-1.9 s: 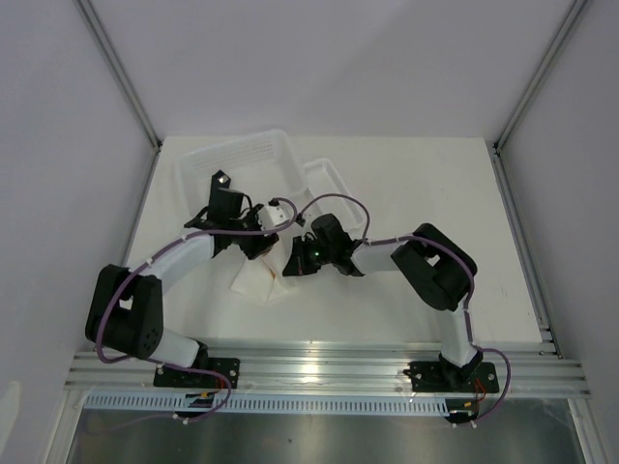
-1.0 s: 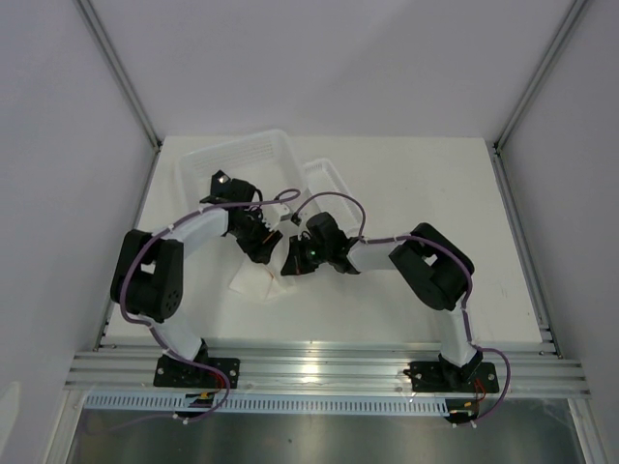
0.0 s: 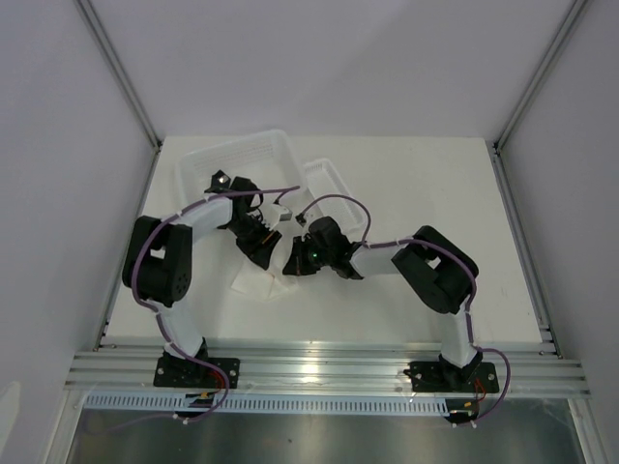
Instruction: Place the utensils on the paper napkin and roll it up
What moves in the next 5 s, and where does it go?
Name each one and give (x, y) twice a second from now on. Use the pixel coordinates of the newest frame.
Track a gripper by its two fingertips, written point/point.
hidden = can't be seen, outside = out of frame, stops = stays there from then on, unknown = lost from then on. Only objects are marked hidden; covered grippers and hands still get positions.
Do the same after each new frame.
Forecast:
robot's left gripper: (258, 258)/(267, 268) (258, 257)/(267, 265) (259, 262)/(266, 269) (263, 264)/(263, 264) (256, 264)/(256, 264) (253, 258)/(255, 260) (254, 269)/(254, 278) (265, 260)/(262, 269) (262, 262)/(258, 274) (267, 259)/(262, 272) (265, 260)/(265, 260)
robot's right gripper: (283, 272)/(283, 272) (280, 269)/(280, 269) (280, 270)/(280, 270) (281, 271)/(281, 271) (277, 270)/(277, 270) (273, 272)/(273, 272) (271, 273)/(271, 273) (271, 273)/(271, 273) (274, 270)/(274, 270) stops

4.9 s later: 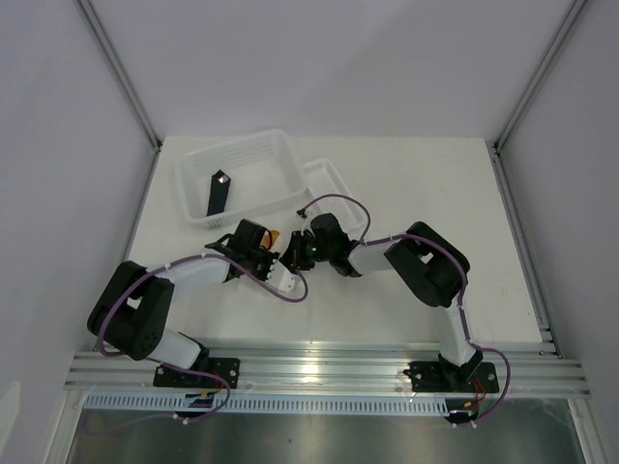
white paper napkin: (268, 272) (268, 272) (268, 272) (268, 273) (268, 273) (269, 272) (274, 269) (283, 267) stops
robot's left gripper: (266, 259)/(265, 262) (263, 262)/(263, 262) (262, 266)/(262, 266) (260, 255)/(256, 266) (241, 279)/(231, 299) (244, 278)/(238, 292) (243, 277)/(243, 277) (273, 256)/(273, 256) (286, 258)/(286, 258) stops
robot's right gripper: (276, 267)/(276, 267) (279, 269)/(279, 269) (281, 275)/(281, 275) (281, 275)/(281, 275) (281, 274)/(281, 274) (281, 274)/(281, 274) (281, 274)/(281, 274) (281, 273)/(281, 273) (283, 270)/(283, 270) (291, 261)/(292, 261) (298, 255)/(302, 256)

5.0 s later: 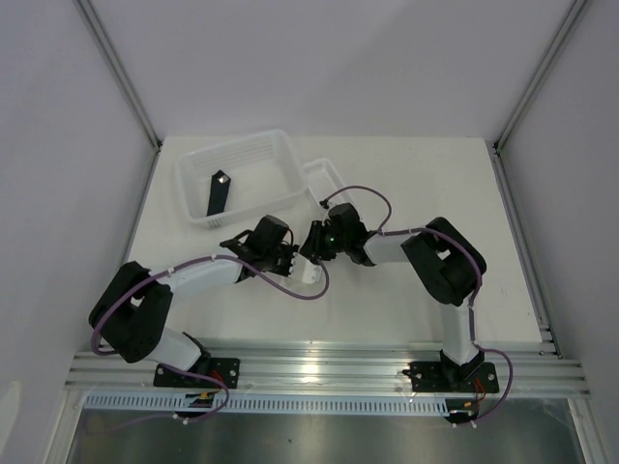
robot's left gripper: (287, 257)/(287, 257) (296, 251)/(296, 251) (295, 254)/(295, 254) (296, 254)/(296, 254) (297, 252)/(297, 252) (297, 251)/(297, 251) (296, 251)/(296, 251) (296, 248)/(296, 252) (287, 228)/(289, 237) (283, 225)/(286, 233) (279, 240)/(284, 251)
robot's right gripper: (297, 256)/(301, 256) (295, 257)/(295, 257) (295, 260)/(297, 261) (309, 266)/(312, 267) (308, 268)/(313, 270) (305, 261)/(309, 263) (303, 259)/(305, 261) (301, 260)/(301, 260) (303, 263)/(303, 263) (299, 273)/(299, 273) (298, 274)/(298, 274)

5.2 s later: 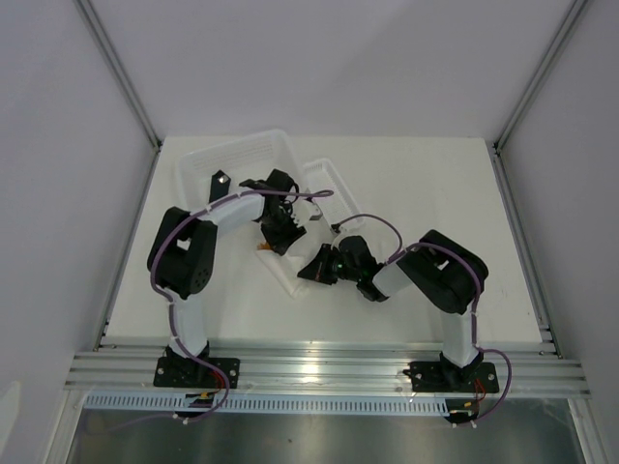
robot's left gripper: (278, 244)/(283, 254) (282, 243)/(285, 249) (282, 243)/(284, 247) (281, 248)/(281, 248) (282, 239)/(283, 240) (281, 251)/(281, 252) (278, 253)/(279, 254) (267, 216)/(271, 221) (273, 259)/(275, 265) (277, 252)/(278, 259) (276, 251)/(278, 258)
robot's right gripper: (298, 274)/(298, 274) (299, 274)/(299, 274) (299, 274)/(299, 274) (300, 274)/(300, 274) (299, 276)/(299, 276) (299, 273)/(299, 273) (304, 268)/(304, 268) (305, 267)/(305, 267) (304, 274)/(304, 274) (304, 273)/(305, 274) (310, 266)/(316, 268)

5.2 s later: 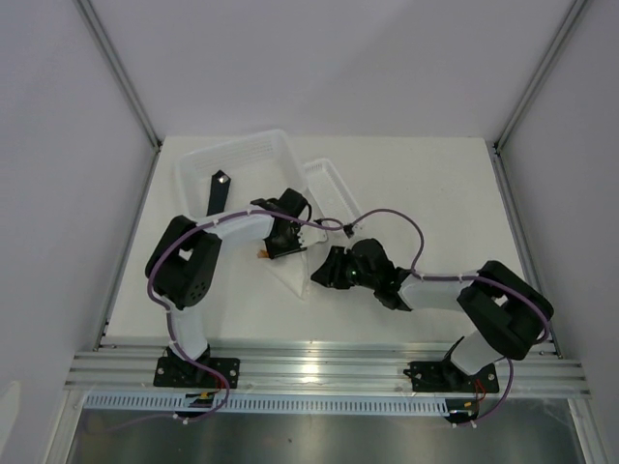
robot's right gripper: (311, 276)/(319, 276) (304, 280)/(313, 280) (303, 276)/(312, 276) (301, 274)/(305, 274) (307, 274)/(307, 274) (305, 272)/(305, 272) (305, 271)/(306, 271) (312, 268)/(318, 271) (305, 276)/(305, 276) stops

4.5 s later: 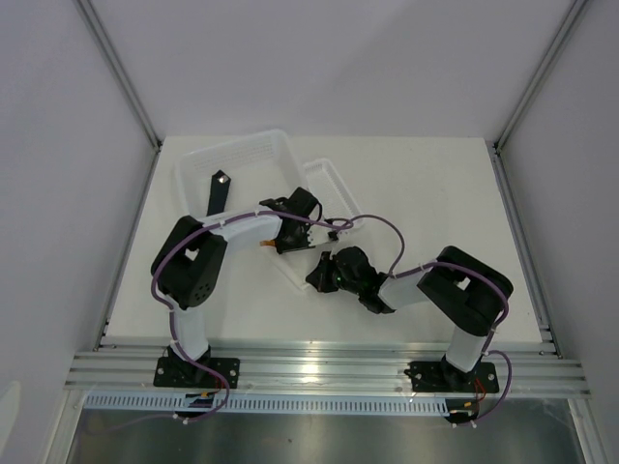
robot's right gripper: (307, 278)/(307, 278) (310, 279)/(310, 279) (298, 278)/(298, 278) (304, 285)/(304, 285) (304, 279)/(304, 279) (304, 274)/(304, 274) (307, 269)/(313, 267) (301, 267)/(311, 267) (295, 265)/(301, 265) (312, 266)/(320, 271) (303, 259)/(311, 264)

